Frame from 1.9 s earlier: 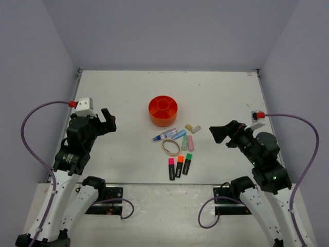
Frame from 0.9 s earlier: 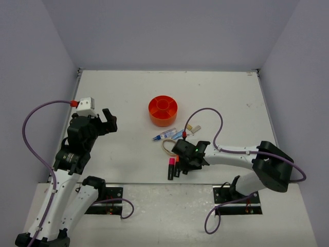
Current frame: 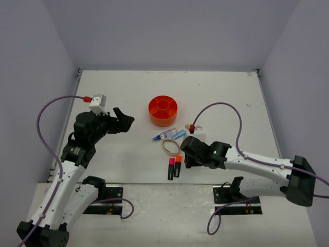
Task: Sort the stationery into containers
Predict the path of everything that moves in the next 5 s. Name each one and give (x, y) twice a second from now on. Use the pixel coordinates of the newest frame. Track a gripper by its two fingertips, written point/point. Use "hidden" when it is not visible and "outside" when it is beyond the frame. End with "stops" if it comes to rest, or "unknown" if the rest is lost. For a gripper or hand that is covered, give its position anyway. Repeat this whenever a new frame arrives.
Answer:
green-capped black highlighter: hidden (178, 149) (175, 137) (167, 107) (162, 99) (160, 98) (161, 104) (161, 108) stops
robot's left gripper: (118, 118)/(133, 118) (169, 127)/(176, 131) (180, 133)/(181, 134) (164, 94)/(167, 94) (155, 84)/(157, 84) (159, 87)/(161, 87) (159, 91)/(165, 91) (148, 90)/(166, 90) (132, 90)/(152, 91) (133, 96)/(153, 97) (139, 100)/(157, 102)
robot's right gripper: (186, 161)/(191, 160) (175, 153)/(179, 151) (176, 148)/(180, 146) (181, 147)/(200, 144) (187, 150)/(206, 149) (185, 154)/(203, 151) (182, 155)/(201, 152) (175, 163)/(192, 160) (173, 169)/(184, 167) (175, 169)/(183, 168) (182, 171)/(187, 170)

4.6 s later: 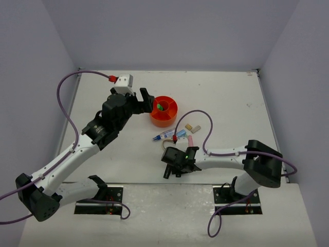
orange-capped black highlighter: (178, 166) hidden (190, 146) (192, 145) (193, 141) (187, 119) (163, 98) (163, 106) stops
robot's left gripper: (134, 96)/(153, 97) (142, 101)/(160, 104) (178, 122)/(188, 126) (192, 131)/(195, 132) (194, 133)/(198, 136) (190, 117)/(192, 117) (161, 88)/(163, 88) (160, 90)/(163, 90) (154, 89)/(169, 90) (135, 89)/(153, 90) (129, 100)/(148, 100)
robot's right gripper: (175, 170)/(183, 169) (184, 169)/(189, 169) (187, 151)/(191, 149) (190, 149)/(195, 148) (191, 146)/(195, 144) (186, 146)/(204, 142) (193, 148)/(210, 146) (192, 149)/(209, 147) (185, 154)/(203, 152) (166, 164)/(177, 164) (163, 175)/(173, 175)

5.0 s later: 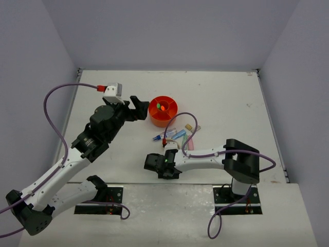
pink-capped black highlighter: hidden hidden (171, 159) (174, 147) (177, 135) (170, 113) (166, 100) (166, 97) (165, 104) stops
robot's left gripper: (129, 101)/(148, 102) (131, 106)/(149, 107) (151, 119)/(165, 122) (178, 140)/(183, 142) (181, 129)/(183, 129) (168, 97)/(171, 98) (164, 89)/(167, 89) (166, 89)/(168, 89) (164, 93)/(166, 93) (156, 90)/(169, 91) (140, 100)/(158, 101)
robot's right gripper: (165, 175)/(173, 175) (167, 174)/(171, 175) (172, 165)/(177, 164) (175, 154)/(179, 153) (175, 153)/(189, 149) (187, 155)/(204, 153) (189, 156)/(208, 155) (188, 158)/(207, 156) (188, 158)/(207, 156) (186, 156)/(205, 155) (190, 146)/(195, 146)

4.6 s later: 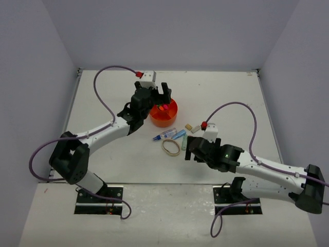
pale pink correction tape: hidden hidden (191, 144) (185, 143) (177, 141) (173, 129) (165, 100) (165, 94) (166, 97) hidden hidden
robot's left gripper: (152, 89)/(170, 90) (139, 105)/(156, 106) (131, 114)/(149, 116) (142, 118)/(157, 122) (165, 127)/(175, 129) (182, 132)/(182, 132) (161, 89)/(162, 88) (163, 84)/(165, 84) (165, 87)/(166, 87) (161, 90)/(167, 89) (142, 79)/(160, 77)
robot's right gripper: (187, 152)/(205, 153) (189, 145)/(194, 146) (189, 145)/(194, 145) (190, 146)/(195, 146) (177, 146)/(181, 144) (177, 141)/(181, 139) (183, 143)/(201, 140) (191, 146)/(209, 143) (192, 147)/(210, 145) (191, 147)/(210, 146) (182, 144)/(196, 144)

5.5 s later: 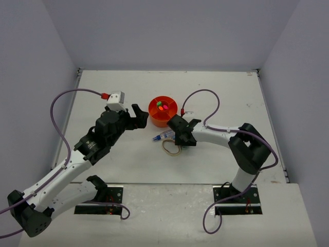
pale green correction tape: (185, 143) (186, 144) (181, 136) (184, 136) (182, 114) (172, 98) (167, 99) (166, 102) stops
pale blue correction tape: (179, 135) (178, 134) (178, 134) (178, 134) (178, 134) (178, 134) (178, 134) (178, 134) (178, 134) (179, 135) (185, 136)
robot's left gripper: (129, 113)/(147, 113) (135, 117)/(152, 118) (169, 126)/(181, 129) (186, 130)/(187, 130) (182, 106)/(183, 106) (166, 87)/(167, 87) (161, 92)/(166, 92) (150, 82)/(168, 79) (122, 95)/(141, 93) (115, 113)/(134, 112) (126, 115)/(144, 116)
robot's right gripper: (181, 143)/(190, 143) (184, 144)/(188, 145) (180, 141)/(184, 140) (183, 140)/(187, 138) (183, 140)/(201, 136) (194, 141)/(212, 140) (192, 144)/(210, 142) (185, 141)/(204, 142) (179, 133)/(187, 135) (175, 135)/(182, 137) (183, 139)/(186, 140)

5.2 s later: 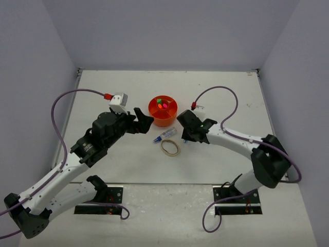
pale blue correction tape: (188, 137) (182, 133) (178, 128) (176, 123) hidden hidden hidden hidden (159, 99) stops
robot's left gripper: (136, 116)/(153, 118) (167, 124)/(177, 126) (182, 129)/(183, 129) (175, 94)/(177, 94) (169, 91)/(171, 91) (165, 89)/(167, 89) (162, 90)/(169, 90) (147, 78)/(166, 76) (133, 107)/(151, 108) (132, 118)/(150, 120) (123, 118)/(142, 120)
robot's right gripper: (185, 136)/(189, 137) (177, 136)/(181, 135) (177, 136)/(180, 135) (180, 140)/(198, 137) (190, 140)/(208, 138) (191, 141)/(209, 139) (189, 142)/(208, 140) (194, 133)/(209, 137) (195, 125)/(204, 128) (197, 127)/(200, 128) (198, 123)/(201, 124)

